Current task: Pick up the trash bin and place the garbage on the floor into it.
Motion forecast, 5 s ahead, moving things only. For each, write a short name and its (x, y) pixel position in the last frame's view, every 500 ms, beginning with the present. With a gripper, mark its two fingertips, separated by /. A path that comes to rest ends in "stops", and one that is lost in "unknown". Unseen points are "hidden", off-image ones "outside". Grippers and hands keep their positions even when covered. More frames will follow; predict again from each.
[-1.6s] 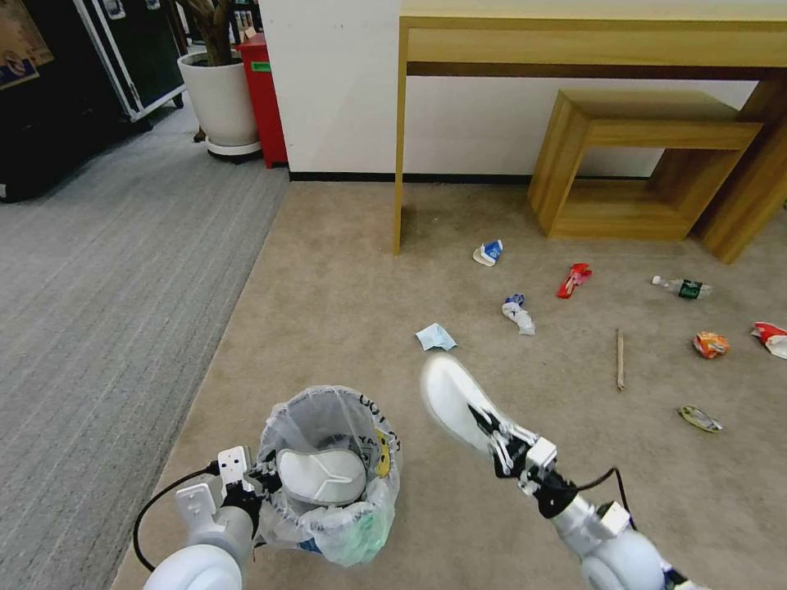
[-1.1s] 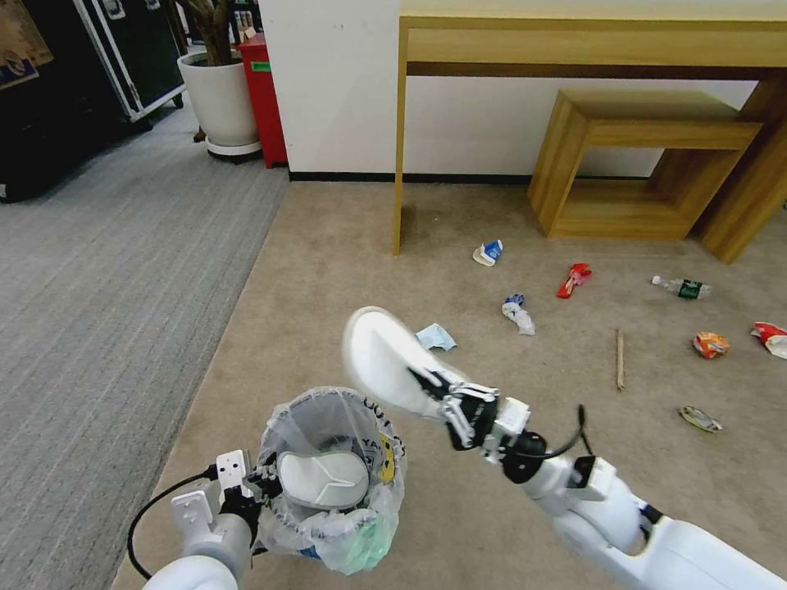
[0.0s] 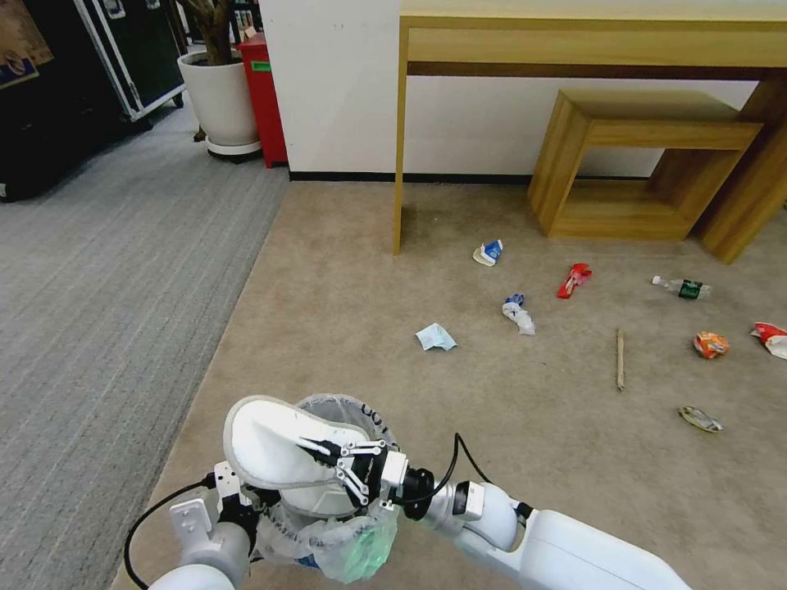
trash bin with plastic liner: (325, 486) (324, 488) (323, 490) (322, 489) (316, 492) (309, 494) (306, 483) (303, 484) (301, 482) (299, 479) (296, 477)
white slipper: (295, 444) (284, 451) (281, 461) (307, 483) (299, 488) (293, 490) (288, 478) (285, 479) (284, 477) (281, 475) (279, 473)
light blue face mask: (435, 338) (435, 338) (435, 338) (435, 338) (435, 338) (435, 338) (435, 338) (435, 338) (435, 350) (437, 368) (441, 400)
crumpled white and blue plastic wrapper: (518, 315) (518, 315) (518, 315) (518, 315) (518, 315) (518, 315) (518, 315) (518, 315) (520, 325) (525, 341) (534, 369)
wooden stick: (620, 359) (620, 359) (620, 359) (620, 359) (620, 359) (620, 359) (620, 359) (620, 359) (627, 372) (637, 393) (656, 428)
robot's left gripper: (272, 466)/(272, 466) (271, 469)/(271, 469) (268, 469)/(268, 469) (267, 468)/(267, 468) (258, 469)/(258, 469) (251, 466)/(251, 466) (248, 457)/(248, 457) (245, 460)/(245, 460) (242, 459)/(242, 459) stops
robot's right gripper: (303, 444)/(302, 444) (287, 453)/(287, 453) (285, 453)/(282, 461) (325, 418)/(304, 459) (447, 307)/(399, 330) (593, 325)/(535, 325) (648, 351)/(584, 346) (645, 353)/(581, 348) (636, 354)/(574, 351) (631, 353)/(570, 350) (625, 353)/(566, 352)

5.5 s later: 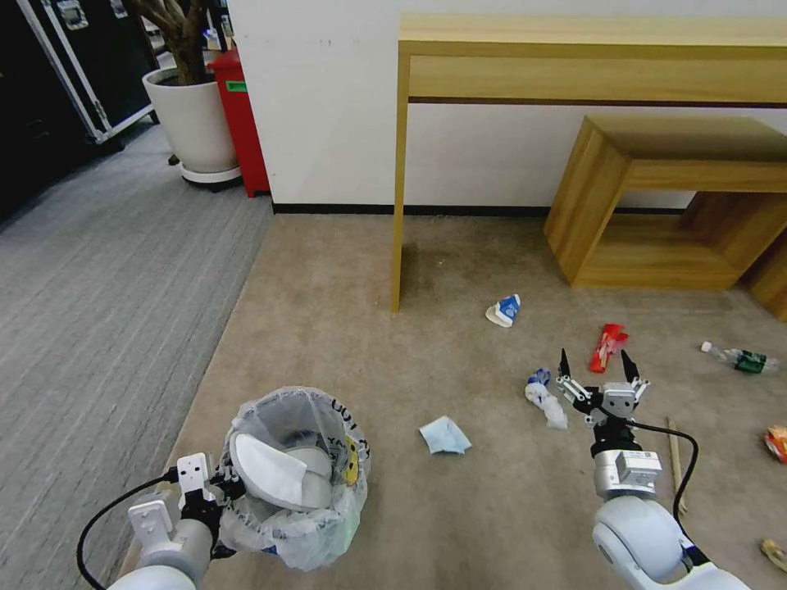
trash bin with plastic liner: (296, 477) (298, 476) (299, 475) (300, 475) (302, 474) (305, 472) (307, 472) (307, 469) stops
white slipper: (279, 472) (282, 471) (284, 471) (285, 472) (288, 471) (291, 470) (293, 469) (293, 466) stops
light blue face mask: (444, 435) (446, 451) (449, 467) (450, 474) (450, 474) (448, 473) (444, 463) (438, 416) (396, 391) (331, 389) (313, 421)
crumpled white and blue plastic wrapper: (545, 398) (550, 412) (555, 425) (557, 431) stops
wooden stick: (676, 465) (686, 483) (696, 501) (701, 509) stops
robot's left gripper: (238, 455)/(238, 455) (238, 458)/(238, 458) (241, 455)/(241, 455) (244, 456)/(244, 456) (248, 455)/(248, 455) (252, 456)/(253, 456) (253, 455)/(253, 455) (252, 454)/(252, 453) (252, 450)/(253, 450) stops
robot's right gripper: (622, 353)/(563, 352) (610, 353)/(551, 355) (580, 423)/(527, 422) (542, 485)/(491, 481) (505, 489)/(458, 491) (484, 476)/(443, 482) (467, 471)/(446, 475) (466, 448)/(465, 448) (416, 370)/(416, 370) (348, 398)/(348, 398) (330, 433)/(330, 434)

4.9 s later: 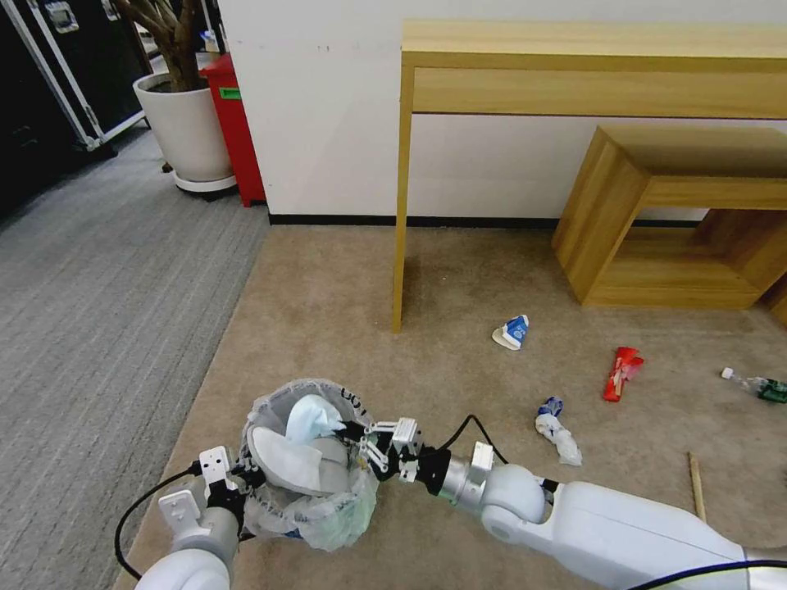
light blue face mask: (314, 419) (309, 431) (320, 442) (332, 452) (338, 455) (341, 454) (341, 457) (336, 457) stops
crumpled white and blue plastic wrapper: (557, 431) (557, 431) (557, 431) (557, 431) (555, 430) (544, 425) (499, 408) (448, 393) (448, 395) (451, 433) (455, 449)
wooden stick: (701, 509) (701, 509) (701, 509) (701, 509) (698, 506) (695, 503) hidden (568, 418) (568, 419) (583, 458) hidden
robot's right gripper: (331, 430)/(331, 430) (330, 437)/(325, 447) (347, 415)/(326, 452) (405, 341)/(366, 372) (492, 302)/(447, 313) (600, 302)/(547, 299) (626, 320)/(568, 314) (614, 323)/(557, 319) (603, 328)/(548, 325) (601, 330)/(545, 327) (584, 350)/(531, 346)

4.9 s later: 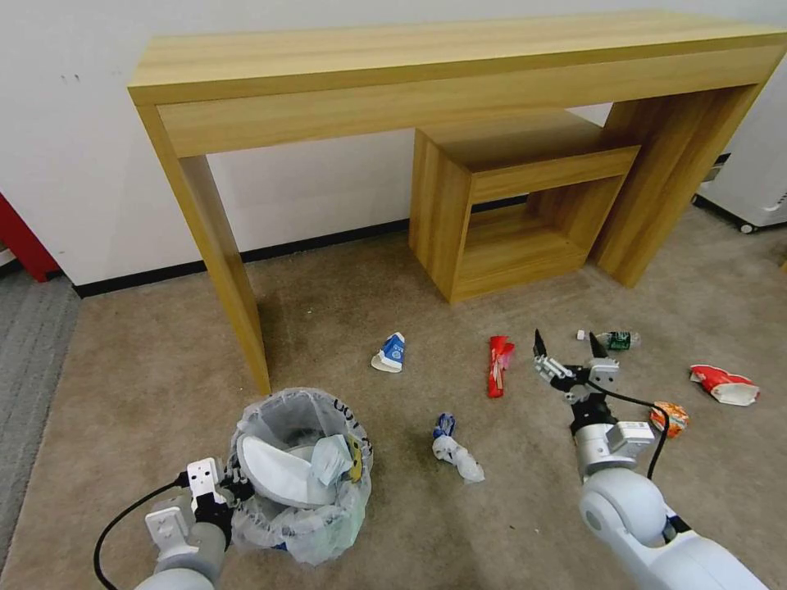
crumpled white and blue plastic wrapper: (455, 449) (455, 449) (455, 449) (455, 449) (455, 449) (455, 449) (453, 443) (451, 435) (402, 404) (354, 392) (324, 420)
robot's right gripper: (592, 335)/(538, 332) (567, 434)/(516, 425) (543, 449)/(499, 461) (515, 446)/(480, 472) (494, 459)/(462, 485) (496, 461)/(466, 484) (482, 453)/(460, 471) (461, 462)/(458, 465) (426, 399)/(426, 400) (364, 419)/(363, 420) (339, 443)/(339, 443)

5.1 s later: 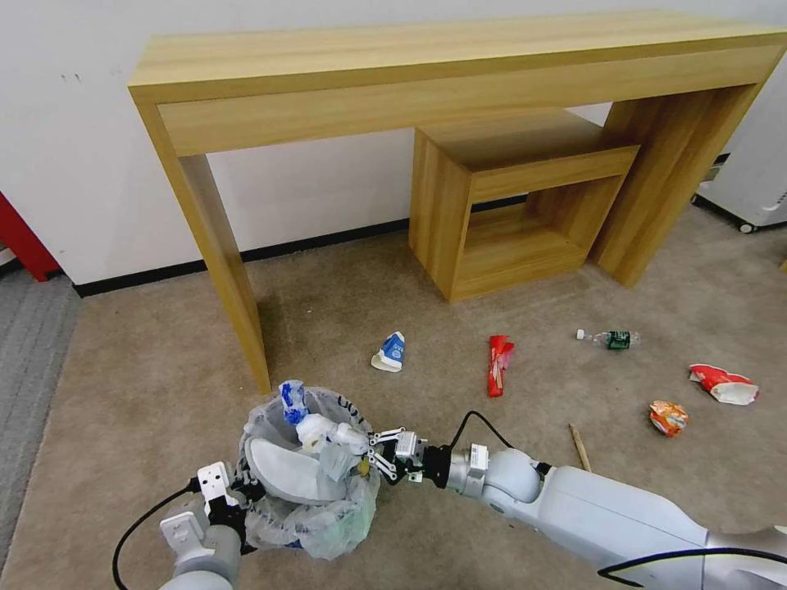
light blue face mask: (338, 457) (339, 460) (339, 463) (340, 466) stops
crumpled white and blue plastic wrapper: (318, 425) (316, 437) (313, 449) (311, 458) (312, 465) (313, 471) stops
robot's right gripper: (338, 444)/(338, 444) (339, 448)/(337, 456) (350, 423)/(337, 464) (400, 342)/(368, 383) (480, 315)/(437, 339) (584, 324)/(531, 328) (634, 344)/(575, 338) (635, 355)/(576, 348) (641, 358)/(582, 350) (643, 424)/(585, 414) (688, 480)/(628, 476)

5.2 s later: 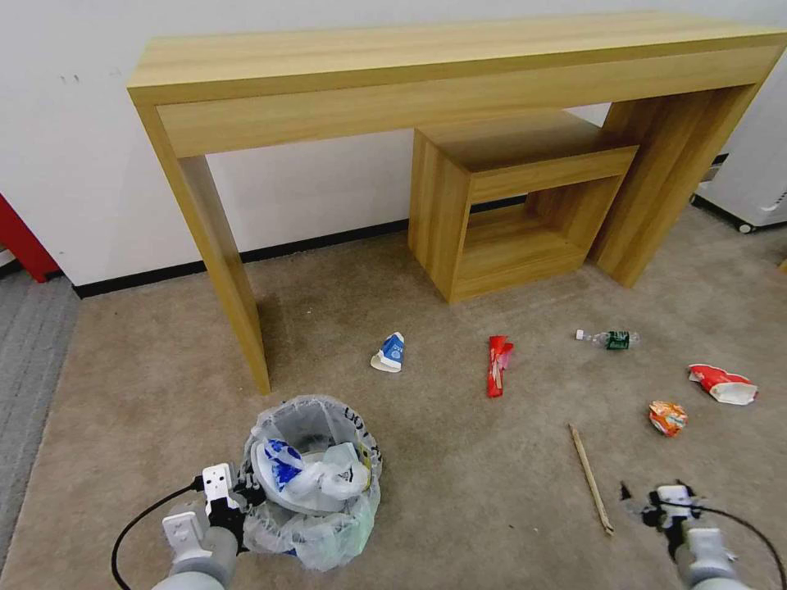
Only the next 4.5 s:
wooden stick: (592, 479) (592, 479) (592, 479) (592, 479) (591, 479) (584, 480) (565, 466) (505, 393) (445, 320) (366, 349)
robot's right gripper: (683, 482)/(626, 482) (645, 501)/(596, 508) (638, 504)/(595, 512) (619, 504)/(590, 511) (606, 507)/(590, 511) (596, 510)/(589, 512) (591, 514)/(591, 514) (574, 468)/(573, 468) (470, 366)/(470, 367) (409, 391)/(409, 391)

